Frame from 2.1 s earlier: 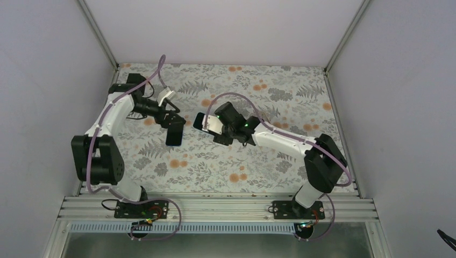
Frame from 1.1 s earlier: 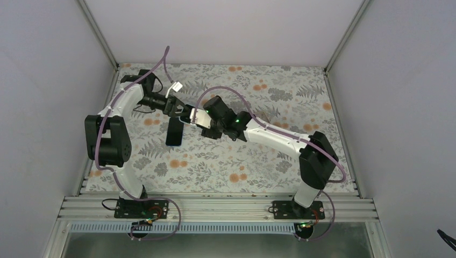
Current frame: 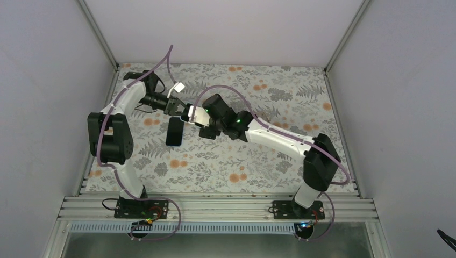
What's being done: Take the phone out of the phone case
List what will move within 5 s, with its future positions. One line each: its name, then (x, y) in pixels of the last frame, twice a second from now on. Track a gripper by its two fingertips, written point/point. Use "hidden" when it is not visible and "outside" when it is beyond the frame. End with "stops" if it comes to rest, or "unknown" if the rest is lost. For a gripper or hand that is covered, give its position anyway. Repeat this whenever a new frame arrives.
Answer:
black smartphone: (196, 116) (194, 110) (204, 117) (206, 121) (206, 121) (209, 122) (209, 131) (210, 139) (211, 139) (213, 138) (214, 136)
light blue phone case: (196, 116) (194, 110) (204, 116) (206, 120) (206, 120) (209, 121) (209, 130) (210, 139) (211, 138) (213, 137) (214, 135)
robot's left gripper: (191, 112)/(192, 112) (186, 105)/(187, 106) (195, 111)/(196, 113) (199, 115)/(199, 118) (201, 118)/(201, 121) (204, 118)/(204, 121) (204, 131)/(204, 133) (203, 135)/(203, 138) (204, 133)/(204, 136) (207, 131)/(206, 134) (208, 130)/(208, 133)
robot's right gripper: (202, 128)/(208, 105) (223, 126)/(229, 104) (224, 133)/(228, 113) (223, 133)/(227, 114) (224, 134)/(226, 116) (227, 130)/(228, 111) (230, 118)/(234, 100) (235, 122)/(239, 103) (239, 138)/(239, 116) (237, 145)/(237, 123) (236, 145)/(236, 123)

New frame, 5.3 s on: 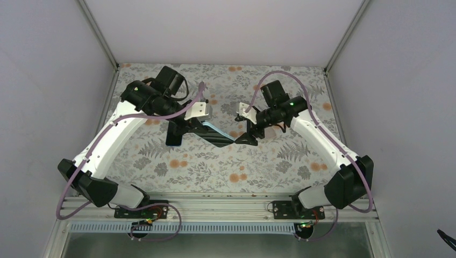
black smartphone: (214, 135) (211, 129) (209, 117) (208, 113) (207, 110) (204, 116) (200, 110) (194, 95) (188, 73) (202, 94) (206, 96)
light blue phone case: (214, 134) (211, 128) (209, 117) (208, 112) (207, 109) (204, 115) (200, 109) (194, 93) (188, 72) (202, 92) (206, 95)
robot's left gripper: (207, 129)/(207, 132) (206, 125)/(205, 128) (205, 113)/(205, 115) (206, 99)/(207, 102) (204, 100)/(205, 102) (203, 102)/(204, 105) (196, 110)/(197, 112) (194, 82)/(196, 85) (187, 66)/(189, 69) (197, 86)/(197, 89) (199, 87)/(199, 90)
robot's right gripper: (235, 142)/(236, 121) (231, 132)/(235, 111) (225, 119)/(231, 98) (217, 113)/(214, 92) (214, 114)/(210, 97) (210, 116)/(207, 100) (204, 132)/(202, 118) (213, 127)/(208, 105) (236, 125)/(229, 102) (235, 109)/(234, 86) (232, 103)/(232, 82)

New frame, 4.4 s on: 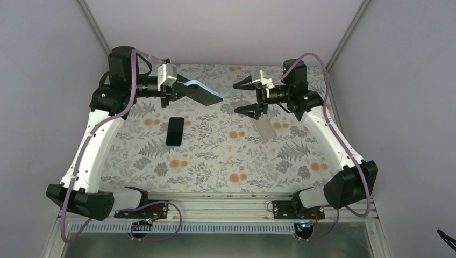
black smartphone: (202, 93) (206, 96) (206, 95) (205, 94) (204, 93) (203, 91) (201, 86) (201, 84) (201, 82) (200, 89) (194, 98)
light blue phone case: (202, 92) (206, 95) (206, 94) (205, 94) (204, 92) (203, 89) (201, 85) (201, 83) (201, 81) (200, 88) (194, 97)
robot's left gripper: (197, 85)/(197, 88) (199, 87)/(199, 90) (199, 86)/(199, 89) (198, 85)/(198, 88) (198, 84)/(198, 86) (197, 82)/(196, 85) (195, 78)/(195, 81) (196, 77)/(196, 80) (197, 76)/(196, 79) (198, 81)/(198, 84) (195, 89)/(194, 91)
robot's right gripper: (235, 110)/(234, 87) (232, 102)/(232, 82) (228, 104)/(227, 85) (228, 106)/(227, 86) (227, 106)/(225, 87) (225, 100)/(224, 82) (223, 91)/(225, 74) (222, 86)/(225, 69) (221, 83)/(225, 66) (210, 94)/(209, 75) (199, 110)/(191, 95)

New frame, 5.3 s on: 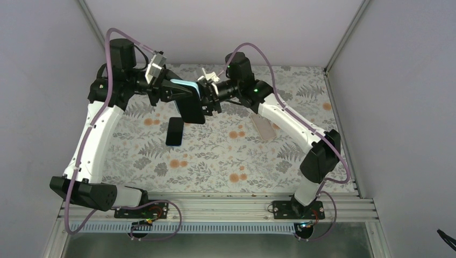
black smartphone: (189, 102) (187, 95) (203, 95) (207, 103) (209, 109) (213, 117) (219, 118) (223, 109) (228, 101) stops
light blue phone case: (189, 101) (187, 94) (203, 94) (207, 103) (209, 108) (213, 117) (219, 118) (223, 109) (228, 101) stops
robot's left gripper: (194, 89)/(193, 92) (192, 85)/(191, 88) (204, 83)/(203, 85) (208, 91)/(208, 92) (209, 97)/(208, 99) (208, 105)/(207, 107) (206, 103)/(204, 109) (193, 81)/(196, 101) (225, 86)/(230, 109) (237, 97)/(242, 118) (235, 97)/(241, 115)
robot's right gripper: (185, 113)/(181, 101) (183, 102)/(183, 100) (203, 104)/(203, 102) (209, 112)/(209, 110) (211, 117)/(211, 116) (216, 126)/(216, 126) (221, 129)/(221, 129) (230, 118)/(230, 118) (229, 110)/(229, 110) (230, 106)/(230, 106) (229, 106)/(229, 106)

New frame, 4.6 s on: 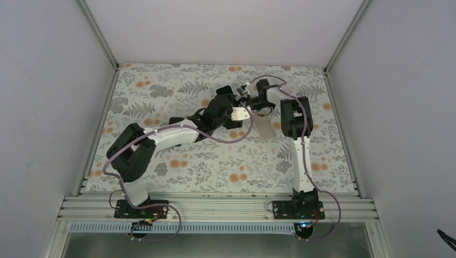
robot's left gripper: (237, 96)/(242, 116) (235, 95)/(242, 113) (235, 96)/(242, 113) (233, 96)/(240, 112) (232, 95)/(238, 112) (233, 94)/(240, 111) (234, 94)/(242, 112) (234, 93)/(241, 109) (235, 96)/(239, 105) (237, 95)/(238, 98) (235, 94)/(236, 95)

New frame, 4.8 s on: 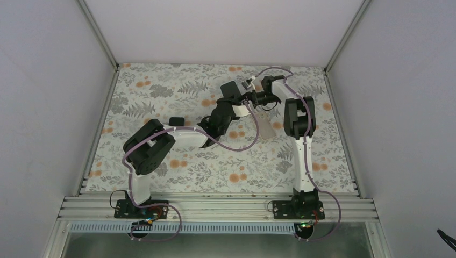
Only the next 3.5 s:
black smartphone: (233, 97) (229, 99) (213, 120) (208, 129) (209, 133) stops
light blue phone case: (233, 96) (232, 96) (241, 89) (256, 92) (273, 102) (279, 107) (280, 109) (281, 110)
robot's left gripper: (236, 94)/(236, 95) (233, 95)/(233, 96) (214, 117)/(215, 118) (212, 128)/(212, 129) (213, 132)/(213, 133) (219, 138)/(217, 152) (231, 135)/(228, 158) (168, 70)/(184, 90)
robot's right gripper: (233, 104)/(233, 104) (235, 103)/(235, 104) (245, 98)/(245, 98) (257, 90)/(258, 90) (277, 110)/(278, 110) (282, 114)/(288, 113) (295, 107)/(313, 99) (298, 102)/(321, 95)

